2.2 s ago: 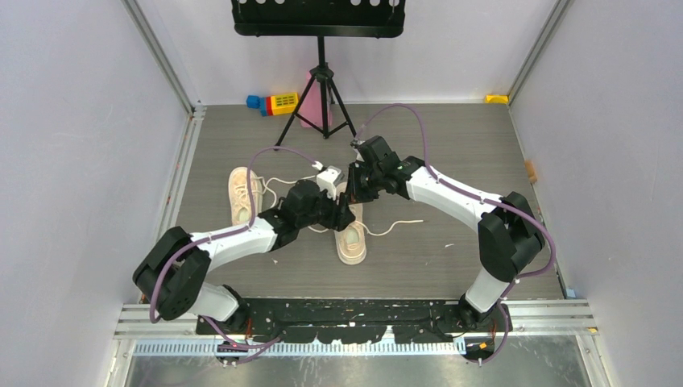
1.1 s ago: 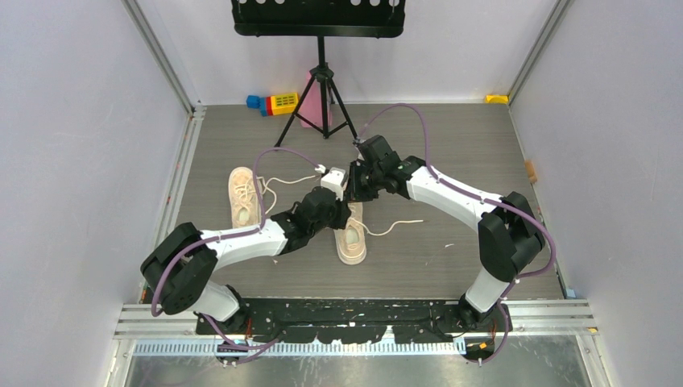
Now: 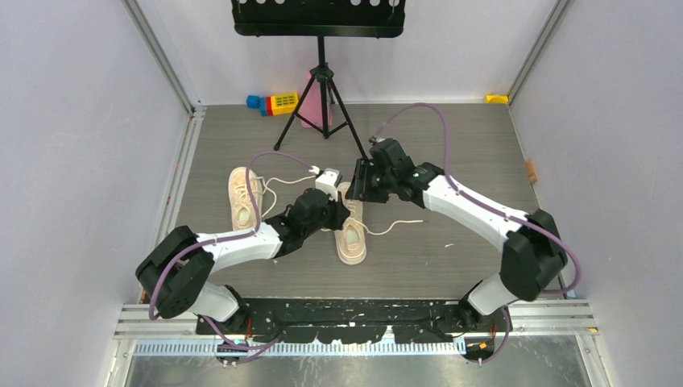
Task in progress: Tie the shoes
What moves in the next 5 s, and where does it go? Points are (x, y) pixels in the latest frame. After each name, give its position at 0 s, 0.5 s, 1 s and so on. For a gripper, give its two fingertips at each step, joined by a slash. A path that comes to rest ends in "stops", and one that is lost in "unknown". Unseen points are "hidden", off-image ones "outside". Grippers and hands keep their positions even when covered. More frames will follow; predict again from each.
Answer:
white shoelace: (363, 224) (363, 224) (361, 223) (358, 221) (354, 217) stops
robot's right gripper: (347, 196)/(360, 198) (379, 209)/(393, 226) (371, 225)/(377, 242) (371, 229)/(371, 229) (387, 208)/(387, 208) (358, 199)/(358, 199) (355, 198)/(357, 200) (351, 199)/(356, 204) (351, 199)/(361, 207) (354, 201)/(364, 210) (348, 197)/(356, 206)

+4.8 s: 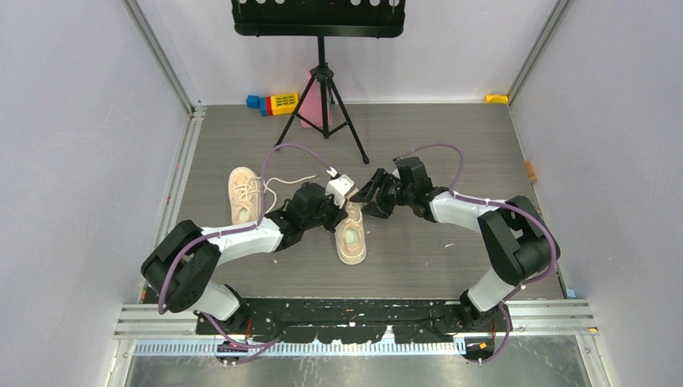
robot's left gripper: (346, 212)/(346, 212) (346, 211)/(347, 212) (347, 209)/(348, 210) (349, 209)/(349, 209) (348, 208)/(350, 211) (313, 190)/(340, 203) (335, 172)/(353, 168) (355, 201)/(367, 197) (358, 207)/(368, 204) (363, 209)/(363, 209) (340, 196)/(341, 196)

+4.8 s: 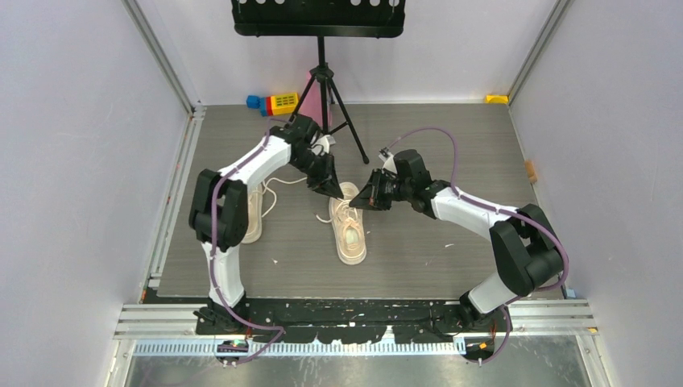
robot's left gripper: (342, 197)/(343, 197) (322, 201)/(324, 201) (314, 203)/(323, 200) (316, 196)/(330, 206) (327, 196)/(330, 217) (334, 194)/(335, 210) (340, 201)/(339, 216) (342, 208)/(342, 212) (337, 206)/(337, 206) (341, 215)/(341, 216) (337, 215)/(339, 218)

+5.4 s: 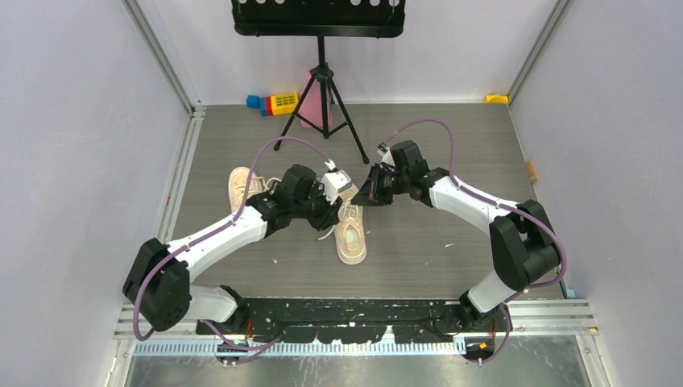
robot's left gripper: (335, 215)/(339, 220) (335, 212)/(342, 218) (336, 214)/(339, 216) (338, 214)/(341, 216) (340, 214)/(340, 214) (348, 213)/(349, 213) (356, 213)/(356, 213) (357, 212)/(357, 212) (363, 218)/(363, 218) stops

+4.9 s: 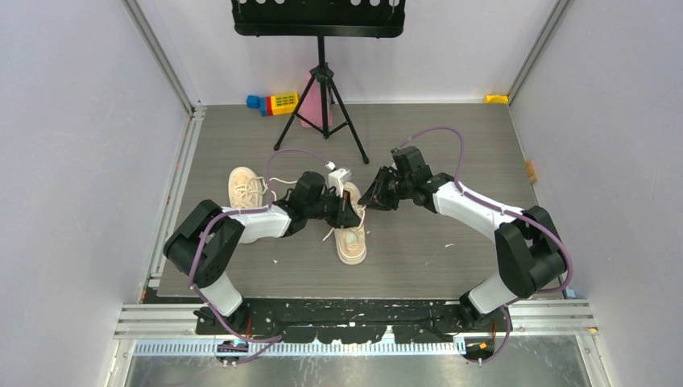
robot's left gripper: (362, 223)/(362, 223) (362, 223)/(362, 223) (363, 225)/(363, 225) (367, 222)/(367, 222) (366, 221)/(367, 221) (366, 221)/(366, 221) (365, 221)/(365, 221) (364, 222)/(365, 222) (363, 222)/(364, 222) (356, 219)/(360, 221) (340, 206)/(351, 211)
robot's right gripper: (360, 202)/(364, 205) (364, 202)/(364, 202) (359, 193)/(359, 193) (361, 192)/(369, 196) (377, 210)/(383, 213) (369, 216)/(375, 220) (366, 216)/(372, 220) (361, 215)/(366, 220) (360, 216)/(362, 218) stops

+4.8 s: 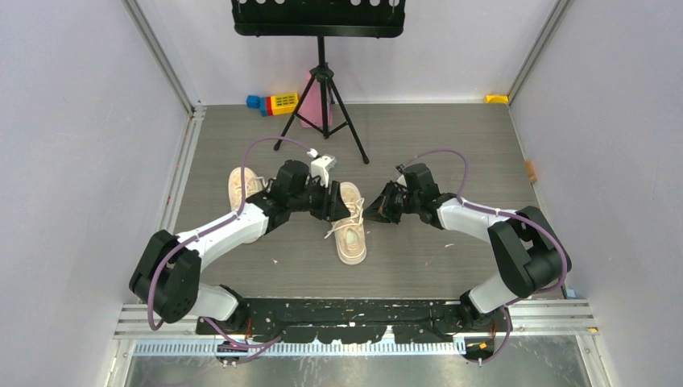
robot's left gripper: (341, 209)/(350, 213) (348, 195)/(365, 202) (361, 205)/(363, 206) (347, 210)/(347, 210) (336, 219)/(337, 219) (329, 218)/(329, 218) stops
robot's right gripper: (361, 216)/(361, 216) (361, 218)/(361, 218) (361, 217)/(361, 217) (364, 219)/(364, 219) (373, 226)/(373, 226) (379, 223)/(379, 223) stops

